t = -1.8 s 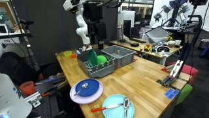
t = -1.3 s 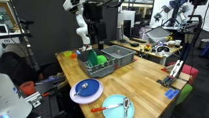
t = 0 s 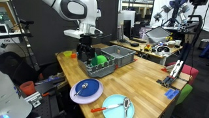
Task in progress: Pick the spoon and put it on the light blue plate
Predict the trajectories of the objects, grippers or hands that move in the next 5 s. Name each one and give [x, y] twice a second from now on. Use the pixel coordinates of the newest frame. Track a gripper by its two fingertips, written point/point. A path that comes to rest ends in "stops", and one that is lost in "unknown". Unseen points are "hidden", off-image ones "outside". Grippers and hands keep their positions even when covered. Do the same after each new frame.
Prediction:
gripper: [88, 64]/[80, 59] [88, 64]/[80, 59] [85, 73]/[77, 68] [81, 81]/[71, 77] [81, 82]/[71, 77] [81, 85]/[71, 81] [82, 90]/[73, 86] [83, 90]/[74, 86] [84, 91]/[76, 87] [87, 92]/[78, 88] [86, 92]/[81, 89]

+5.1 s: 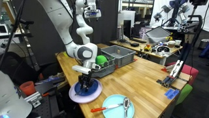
small metal spoon: [83, 89] [84, 89] [85, 89] [84, 86] [84, 87] [84, 88] [90, 86] [103, 92] [108, 95] stops
gripper: [86, 92]/[81, 89] [84, 91]/[84, 90] [84, 91]/[84, 91] [83, 88]/[82, 88] [84, 90]/[83, 90] [83, 91]/[83, 90] [88, 88]/[88, 87] [102, 93]/[102, 93] [107, 98]/[107, 97] [107, 97]/[107, 97] [107, 96]/[107, 95]

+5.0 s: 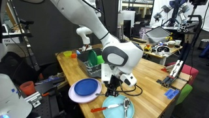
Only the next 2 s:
small metal spoon: [108, 94] [109, 97] [111, 99] [111, 101] [111, 101]
gripper: [107, 96]/[107, 95] [106, 99]/[106, 98] [109, 101]/[109, 100] [110, 103]/[110, 96] [113, 103]/[112, 90]

